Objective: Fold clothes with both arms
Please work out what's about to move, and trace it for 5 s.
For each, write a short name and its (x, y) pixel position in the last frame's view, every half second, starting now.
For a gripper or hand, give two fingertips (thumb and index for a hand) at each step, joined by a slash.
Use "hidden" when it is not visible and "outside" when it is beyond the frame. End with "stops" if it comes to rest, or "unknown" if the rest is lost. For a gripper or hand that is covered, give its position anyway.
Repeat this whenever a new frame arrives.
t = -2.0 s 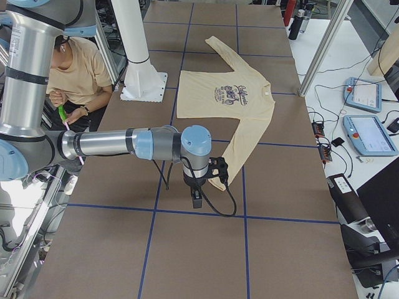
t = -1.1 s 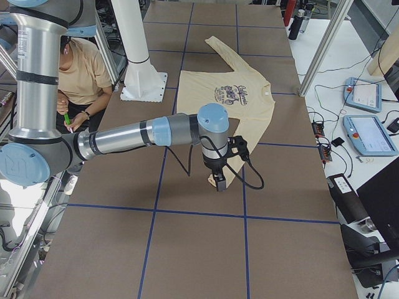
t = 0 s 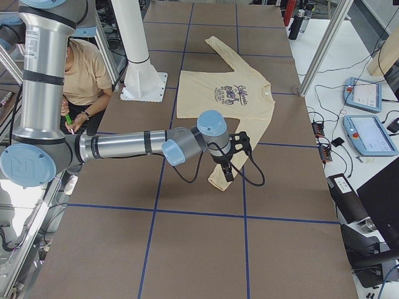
cream long-sleeve shirt: (232, 101) (232, 101) (232, 101) (232, 101) (232, 101) (232, 101) (232, 100) (231, 98) (230, 95) (228, 92) (228, 91)
green-handled reacher stick: (77, 145) (77, 145) (76, 145) hidden hidden hidden hidden (72, 158) stops
hand on the left: (66, 103)/(68, 113) (54, 77)/(56, 80) (45, 59)/(47, 56) outside outside outside outside (61, 128)/(59, 136) (58, 130)/(55, 138) (55, 132)/(51, 141) (54, 128)/(52, 136)
robot's right gripper: (225, 160)/(230, 179) (222, 168)/(225, 186) (221, 178)/(223, 193) (224, 181)/(225, 192) (225, 183)/(226, 190) (225, 184)/(225, 185) (235, 162)/(235, 162) (250, 113)/(250, 114) (250, 79)/(250, 79) (249, 64)/(249, 64) (242, 55)/(242, 56)

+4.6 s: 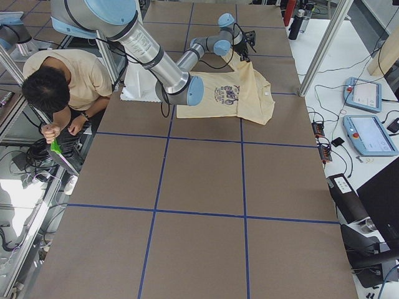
green-handled reacher stick: (70, 162) (70, 159) (70, 156) (70, 155) (71, 154) (72, 154) (72, 154) (72, 153) stops
hand on the left: (54, 132)/(51, 141) (54, 128)/(52, 136) (54, 123)/(52, 131) (55, 120)/(54, 128) (56, 117)/(56, 126) (57, 117)/(56, 125) (59, 115)/(58, 124) (62, 112)/(61, 121) (55, 99)/(54, 106) (41, 81)/(42, 83) (27, 62)/(29, 60)
hand on the right: (70, 127)/(71, 134) (72, 126)/(74, 132) (75, 124)/(77, 131) (69, 126)/(69, 135) (61, 129)/(58, 141) (66, 131)/(63, 140) (67, 128)/(65, 135) (65, 122)/(64, 127) (66, 119)/(64, 124) stops
robot's left gripper: outside outside outside outside (231, 6)/(224, 9) (223, 16)/(219, 20) (220, 26)/(217, 30) (221, 31)/(219, 36) (218, 36)/(217, 40) (216, 37)/(215, 41) (215, 38)/(214, 41)
robot's right gripper: (249, 62)/(249, 63) (242, 55)/(242, 55) (243, 48)/(243, 54) (253, 49)/(252, 60) (253, 73)/(254, 85) (242, 105)/(246, 119) (221, 140)/(226, 157) (216, 145)/(221, 163) stops

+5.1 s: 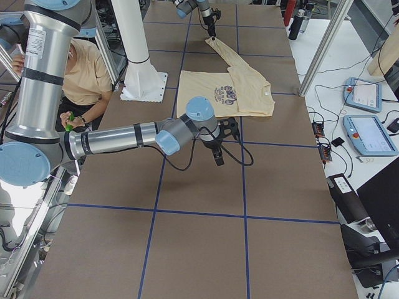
green-handled reacher stick: (75, 151) (75, 151) (75, 151) (75, 151) (75, 151) (76, 151) (76, 150) (76, 148) (76, 147) (77, 142) hidden
hand on the left: (24, 57)/(26, 55) (21, 47)/(23, 43) (20, 41)/(22, 37) (19, 39)/(21, 34) outside outside outside outside (67, 98)/(67, 107) outside outside
hand on the right: (69, 119)/(66, 125) (69, 119)/(64, 125) (69, 118)/(64, 126) (69, 118)/(64, 126) (69, 118)/(64, 126) (70, 118)/(64, 126) (69, 114)/(65, 120) (69, 108)/(65, 114) (68, 103)/(66, 108) (74, 99)/(71, 104) outside
robot's left gripper: (215, 38)/(214, 41) (214, 39)/(214, 40) (214, 37)/(214, 37) (220, 40)/(220, 40) (231, 49)/(231, 49) (242, 61)/(242, 61) (249, 75)/(249, 76) (251, 89)/(252, 90) (254, 88)/(261, 90) (242, 78)/(246, 83) (226, 59)/(226, 63)
robot's right gripper: (217, 145)/(222, 163) (217, 144)/(222, 162) (217, 144)/(223, 162) (218, 145)/(223, 163) (218, 147)/(223, 164) (219, 147)/(224, 165) (220, 146)/(224, 164) (220, 146)/(225, 164) (222, 144)/(227, 162) (225, 135)/(228, 153) (218, 115)/(219, 132)

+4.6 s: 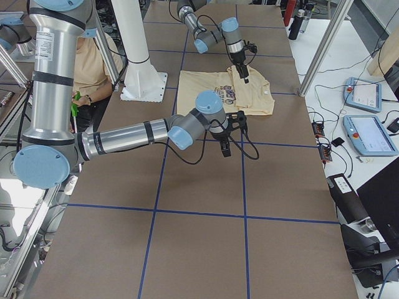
green-handled reacher stick: (77, 141) hidden hidden (72, 145) (72, 145) (71, 146) (71, 146) (74, 145) (69, 147) (67, 149) (69, 151)
hand on the left: outside outside (70, 116)/(70, 124) (73, 117)/(72, 125) (75, 118)/(73, 126) (74, 118)/(73, 126) (76, 117)/(74, 126) (79, 116)/(78, 125) stops
robot's left gripper: (240, 77)/(244, 81) (225, 58)/(225, 62) (210, 57)/(209, 62) (198, 61)/(196, 66) (187, 67)/(186, 71) (183, 69)/(182, 72) (181, 70)/(181, 73) (180, 71)/(179, 74) (180, 71)/(179, 74) (182, 71)/(181, 73) (183, 71)/(182, 73)
robot's right gripper: (225, 133)/(228, 151) (217, 114)/(217, 130) (200, 103)/(200, 118) (193, 103)/(192, 117) stops

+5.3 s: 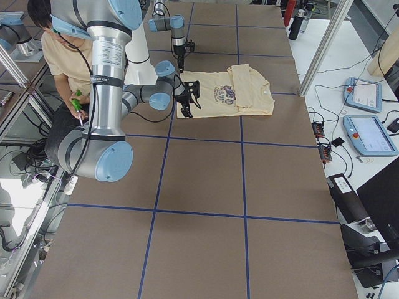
green-handled reacher stick: (79, 142) (71, 146) (62, 149) (69, 146) (76, 142) (83, 139) (78, 144) (71, 150) (70, 149) (73, 144) (75, 139)
hand on the left: (84, 113)/(82, 120) (80, 114)/(78, 121) (77, 115)/(75, 121) (80, 114)/(77, 121) (82, 113)/(80, 120) (84, 112)/(82, 120) (81, 113)/(79, 120) (77, 114)/(75, 121) (76, 114)/(74, 122) (76, 115)/(74, 124) (74, 109)/(71, 119)
hand on the right: (75, 95)/(70, 98) (77, 97)/(72, 99) (79, 98)/(75, 101) (79, 97)/(74, 100) (78, 96)/(74, 99) (78, 95)/(73, 99) (77, 96)/(72, 100) (76, 97)/(71, 102) (76, 100)/(73, 107) (76, 104)/(75, 115) (75, 109)/(75, 120)
robot's left gripper: (182, 71)/(182, 74) (182, 72)/(181, 74) (182, 73)/(182, 73) (183, 73)/(183, 73) (182, 72)/(182, 72) (182, 71)/(182, 71) (182, 71)/(182, 71) (182, 71)/(182, 71) (182, 71)/(182, 71) (182, 71)/(182, 71) (180, 65)/(180, 65)
robot's right gripper: (193, 104)/(192, 117) (192, 104)/(192, 117) (192, 103)/(191, 116) (189, 98)/(187, 111) (184, 100)/(182, 111) (182, 107)/(181, 115) (182, 111)/(181, 118) (182, 112)/(181, 119) (182, 113)/(181, 119) (181, 116)/(181, 116) (180, 105)/(180, 106)

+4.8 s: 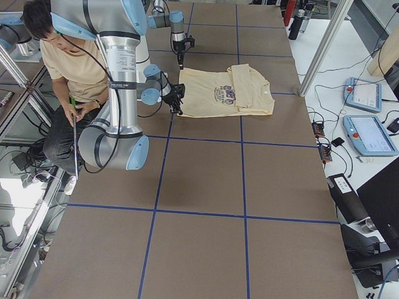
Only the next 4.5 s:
cream long-sleeve shirt: (225, 92) (214, 87) (207, 85) (213, 87) (219, 89) (221, 90) stops
green-handled reacher stick: (75, 141) (74, 135) (73, 128) (76, 120) (77, 115) (78, 113) (78, 113) (79, 112) (78, 112) (75, 112)
hand on the left: (76, 115)/(74, 125) (69, 97)/(66, 105) (64, 84)/(60, 90) (64, 83)/(59, 87) (67, 78)/(63, 83) (67, 77)/(63, 82) (67, 76)/(63, 82) (67, 76)/(63, 82) (66, 76)/(62, 81) (64, 75)/(60, 80)
hand on the right: (76, 107)/(77, 120) (73, 113)/(70, 121) (72, 119)/(70, 123) (78, 124)/(82, 131) (77, 125)/(83, 132) (78, 127)/(84, 132) stops
robot's left gripper: (182, 69)/(181, 69) (174, 53)/(174, 53) (170, 43)/(170, 43) (189, 51)/(189, 51) (209, 48)/(209, 49) (224, 51)/(224, 51) (233, 63)/(233, 63) (235, 66)/(235, 66) (234, 58)/(233, 63) (220, 57)/(219, 63)
robot's right gripper: (181, 112)/(181, 112) (171, 91)/(171, 91) (163, 79)/(163, 79) (187, 81)/(187, 81) (214, 82)/(214, 83) (232, 88)/(232, 88) (241, 97)/(240, 97) (243, 101)/(243, 101) (246, 94)/(245, 102) (244, 91)/(243, 103)

